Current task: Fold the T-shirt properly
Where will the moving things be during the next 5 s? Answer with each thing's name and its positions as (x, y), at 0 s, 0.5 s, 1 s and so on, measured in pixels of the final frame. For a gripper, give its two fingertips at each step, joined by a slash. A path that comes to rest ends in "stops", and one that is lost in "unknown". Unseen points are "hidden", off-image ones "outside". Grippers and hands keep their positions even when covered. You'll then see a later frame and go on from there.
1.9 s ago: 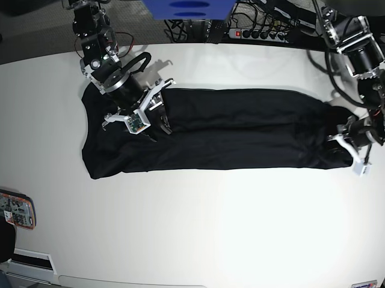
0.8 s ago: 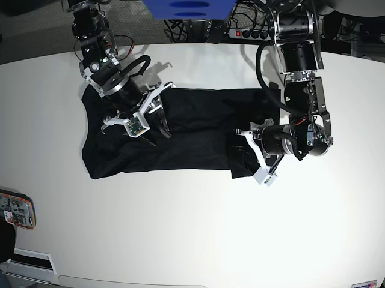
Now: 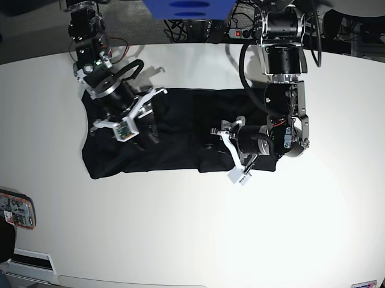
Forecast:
black T-shirt: (179, 128) (179, 128) (179, 128) (179, 128) (179, 128) (179, 128) (179, 128) (179, 128) (179, 128) (166, 128) (143, 128)
robot's left gripper: (209, 151)/(201, 149) (214, 165)/(206, 161) (238, 158)/(229, 150) (287, 169)/(276, 165) (307, 166)/(296, 162) (305, 157)/(294, 153) (305, 146)/(294, 142) (306, 143)/(295, 140) stops
robot's right gripper: (146, 138)/(134, 143) (92, 153)/(80, 155) (82, 160)/(56, 166) (70, 163)/(44, 162) (77, 158)/(56, 154) (86, 134)/(68, 127) (104, 129)/(86, 123) (120, 131)/(103, 125) (119, 128)/(110, 124) (104, 122)/(103, 122) (62, 120)/(61, 119)

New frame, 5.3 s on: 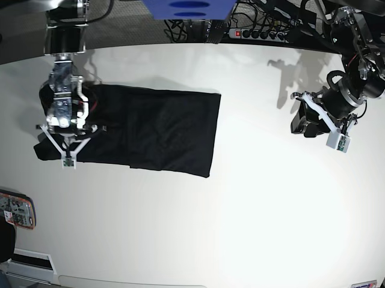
black T-shirt: (129, 128) (141, 132) (160, 134) (168, 133) (172, 132) (177, 131) stops
robot's right gripper: (70, 126)/(69, 126) (94, 139)/(93, 140) (144, 138)/(142, 139) (174, 149)/(172, 150) (184, 157)/(182, 157) (228, 141)/(191, 159) (237, 164)/(196, 180) (237, 177)/(192, 189) (238, 165)/(195, 176) (226, 172)/(183, 181) (225, 172)/(182, 180)

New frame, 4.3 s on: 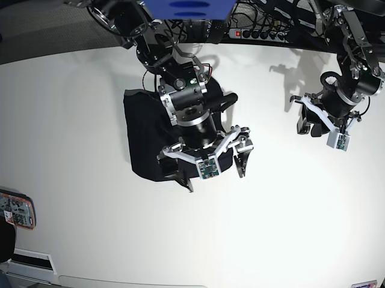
black T-shirt: (177, 131) (177, 131) (177, 131) (177, 131) (177, 131) (177, 131) (177, 132) (175, 133) (174, 134) (174, 134) (175, 139)
robot's left gripper: (313, 143)/(301, 140) (313, 142)/(301, 140) (308, 133)/(297, 131) (308, 132)/(297, 130) (263, 132)/(252, 125) (183, 106)/(174, 96) (184, 96)/(176, 86) (189, 107)/(181, 98) (189, 110)/(181, 100) (189, 110)/(181, 101) (192, 118)/(192, 118)
robot's right gripper: (230, 170)/(186, 179) (226, 172)/(182, 180) (219, 175)/(175, 182) (215, 177)/(171, 183) (158, 193)/(117, 185) (142, 223)/(99, 222) (158, 177)/(123, 182) (160, 179)/(127, 179) (141, 201)/(107, 200) (125, 206)/(125, 206) (127, 195)/(127, 195)

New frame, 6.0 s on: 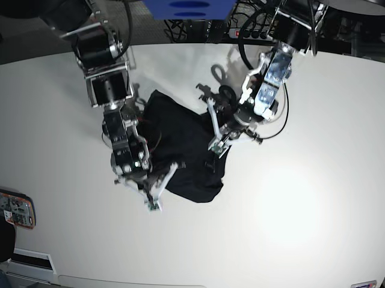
black T-shirt: (179, 147) (183, 148) (186, 150) (191, 148) (193, 147) (194, 147) (194, 147) (196, 147) (199, 147) (207, 149) (211, 148)
robot's left gripper: (214, 137)/(213, 137) (223, 147)/(223, 147) (239, 153)/(238, 152) (241, 156)/(240, 156) (245, 157)/(244, 156) (234, 137)/(227, 132) (230, 124)/(230, 124) (235, 145)/(235, 145) (253, 156)/(253, 156) (261, 142)/(261, 142) (263, 159)/(263, 159)
robot's right gripper: (152, 176)/(152, 176) (147, 156)/(147, 156) (146, 150)/(146, 150) (130, 172)/(130, 172) (130, 185)/(129, 185) (132, 179)/(129, 179) (130, 168)/(130, 168) (127, 138)/(127, 138) (148, 127)/(148, 127) (142, 135)/(142, 135) (146, 134)/(146, 134)

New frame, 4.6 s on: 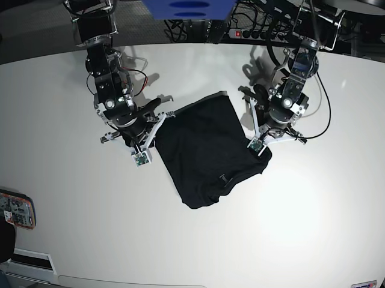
black T-shirt: (209, 149) (212, 148) (214, 146) stops
robot's left gripper: (265, 140)/(265, 140) (262, 160)/(262, 160) (250, 172)/(250, 172) (245, 168)/(245, 168) (268, 172)/(268, 172) (268, 158)/(268, 158) (270, 114)/(270, 114) (273, 95)/(273, 95) (270, 55)/(270, 55) (269, 48)/(269, 48) (253, 10)/(253, 10)
robot's right gripper: (142, 138)/(142, 138) (154, 128)/(154, 128) (185, 101)/(185, 101) (170, 112)/(170, 112) (141, 130)/(141, 130) (116, 161)/(116, 161) (98, 139)/(98, 139) (80, 107)/(80, 107) (70, 69)/(70, 69) (56, 61)/(56, 61) (55, 29)/(55, 29)

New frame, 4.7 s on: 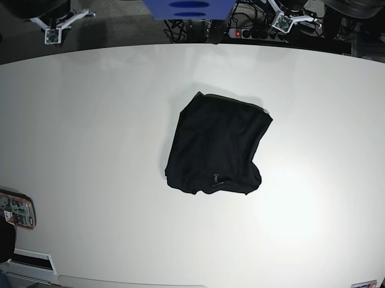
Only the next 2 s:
robot's left gripper: (268, 37)/(268, 37) (254, 16)/(254, 16) (252, 12)/(252, 12) (260, 12)/(260, 12) (266, 13)/(266, 13)
robot's right gripper: (54, 42)/(54, 42) (64, 4)/(64, 4) outside (98, 6)/(98, 6) (131, 3)/(131, 3)

